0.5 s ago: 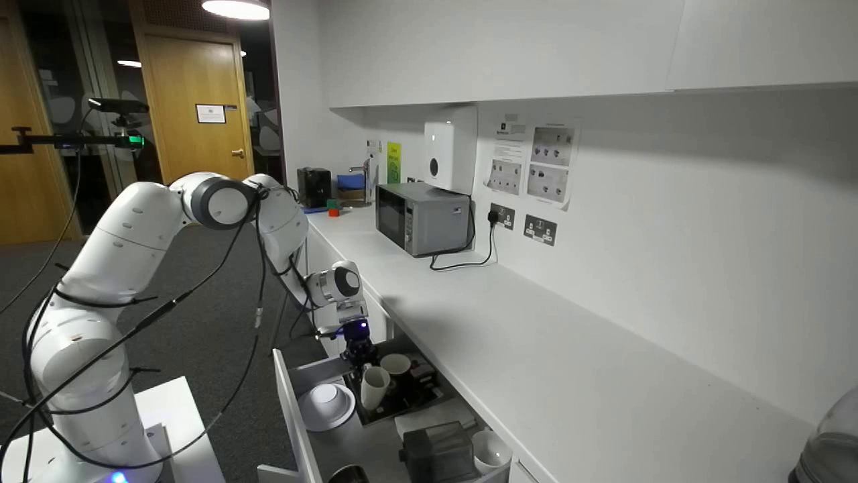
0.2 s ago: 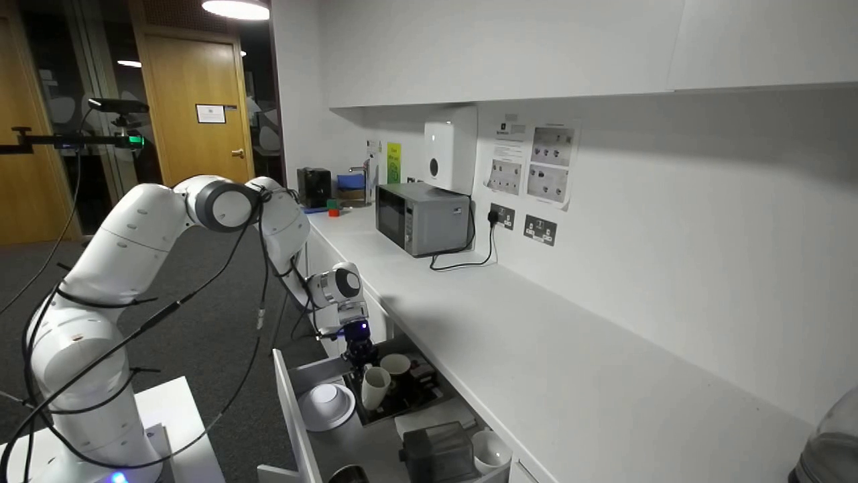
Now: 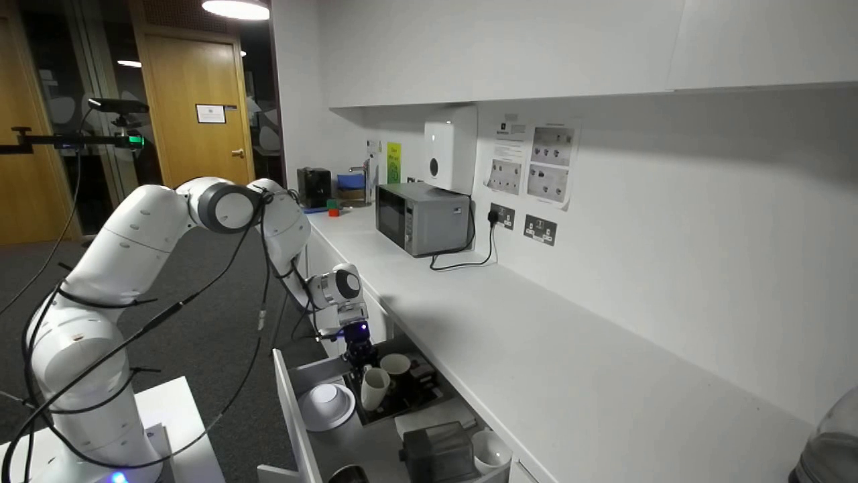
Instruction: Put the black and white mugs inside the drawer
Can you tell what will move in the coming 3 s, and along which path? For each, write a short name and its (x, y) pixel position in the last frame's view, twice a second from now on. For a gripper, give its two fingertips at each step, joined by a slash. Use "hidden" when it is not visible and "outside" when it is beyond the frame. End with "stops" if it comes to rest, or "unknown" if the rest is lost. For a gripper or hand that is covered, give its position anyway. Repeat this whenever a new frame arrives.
gripper: (366, 385)/(370, 384) (364, 386)/(369, 385) (361, 385)/(375, 381) (357, 382)/(380, 375) (352, 369)/(375, 363) (345, 352)/(368, 344) (354, 341)/(368, 330)

